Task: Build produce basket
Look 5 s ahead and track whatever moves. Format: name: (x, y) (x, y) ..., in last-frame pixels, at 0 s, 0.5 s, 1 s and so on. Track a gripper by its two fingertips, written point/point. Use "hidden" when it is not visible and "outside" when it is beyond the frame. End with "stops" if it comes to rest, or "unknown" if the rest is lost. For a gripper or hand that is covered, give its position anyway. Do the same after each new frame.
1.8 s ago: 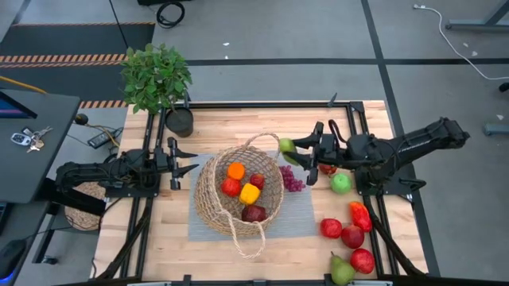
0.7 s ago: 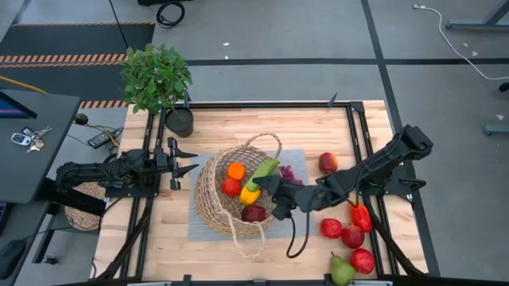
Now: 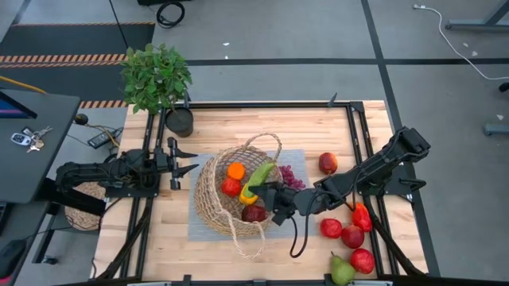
green cucumber: (258, 180) (252, 187) (246, 193) (244, 198) (242, 188) (240, 173) (241, 178) (248, 176) stops
robot's right gripper: (253, 186)/(249, 188) (249, 191)/(246, 189) (244, 204)/(240, 197) (247, 217)/(242, 208) (235, 182)/(236, 171) (233, 180)/(234, 170) (237, 182)/(238, 172) (246, 183)/(246, 166) (288, 195)/(288, 177) (308, 210)/(309, 192) (322, 195)/(327, 178)

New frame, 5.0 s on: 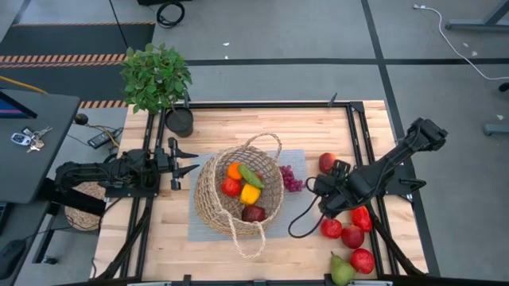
red and yellow mango: (328, 164) (328, 164) (328, 164) (325, 163) (319, 161) (312, 159) (298, 150) (289, 155) (284, 159) (279, 162) (270, 173)
robot's right gripper: (322, 195)/(327, 178) (322, 169)/(333, 154) (321, 163)/(337, 153) (321, 168)/(336, 158) (320, 170)/(333, 161) (311, 169)/(322, 159) (293, 159)/(302, 145) (285, 168)/(290, 149) (285, 170)/(289, 148) (277, 173)/(284, 150) (273, 177)/(267, 170)

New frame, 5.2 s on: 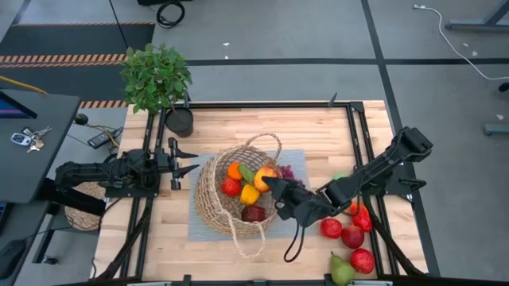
red and yellow mango: (266, 179) (262, 179) (259, 182) (255, 185) (252, 184) (249, 175) (250, 172) (248, 178) (241, 188) (236, 199) (229, 212)
robot's right gripper: (273, 178)/(263, 177) (270, 181)/(261, 177) (255, 197)/(253, 174) (254, 199)/(251, 177) (254, 198)/(253, 179) (246, 183)/(251, 165) (246, 184)/(253, 164) (249, 187)/(255, 166) (237, 200)/(239, 179) (242, 208)/(240, 187) (253, 208)/(250, 184)

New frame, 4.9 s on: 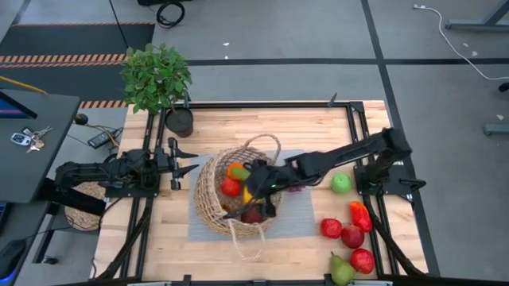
green pear: (342, 270) (342, 270) (342, 270) (342, 270) hidden (343, 266) (343, 263) (336, 257) (325, 252) (315, 246) (298, 214)
robot's right gripper: (248, 208)/(245, 184) (289, 227)/(286, 203) (318, 243)/(314, 220) (314, 257)/(313, 233) outside/(312, 263) outside/(330, 266) (342, 273)/(335, 251) (341, 267)/(335, 249) (337, 280)/(330, 260) (317, 274)/(312, 254) (290, 225)/(291, 212)

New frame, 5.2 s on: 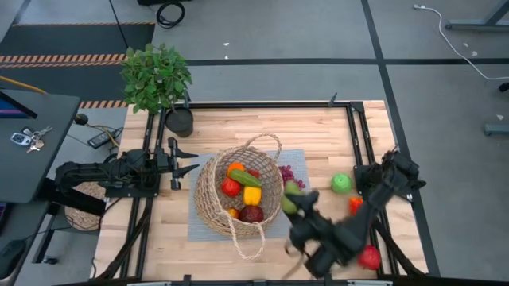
green pear: (292, 198) (271, 190) (250, 194) (243, 198) (245, 195) (248, 192) (251, 187) (257, 191) (267, 198) stops
robot's right gripper: (284, 208)/(286, 194) (263, 206)/(264, 185) (241, 208)/(239, 187) (240, 215)/(232, 195) (240, 208)/(232, 189) (241, 202)/(236, 182) (243, 195)/(241, 177) (248, 200)/(247, 180) (263, 199)/(262, 176) (294, 206)/(296, 185) (312, 232)/(307, 211)

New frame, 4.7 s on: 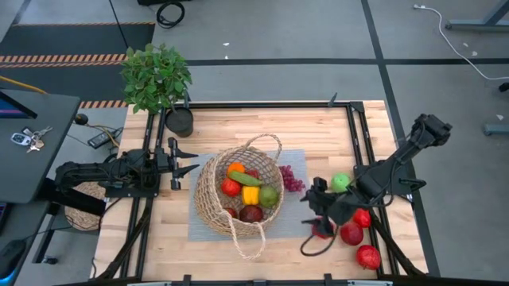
red apple: (322, 227) (322, 227) (322, 226) (322, 224) (319, 222) (311, 209) (300, 191) (288, 179) (275, 168) (267, 168) (260, 172)
robot's right gripper: (302, 222)/(301, 201) (320, 235)/(312, 215) (322, 237)/(313, 219) (322, 236)/(313, 218) (320, 234)/(312, 218) (307, 221)/(303, 205) (293, 205)/(296, 187) (284, 191)/(290, 169) (273, 171)/(275, 151) (263, 157)/(267, 140) (239, 177)/(246, 156)

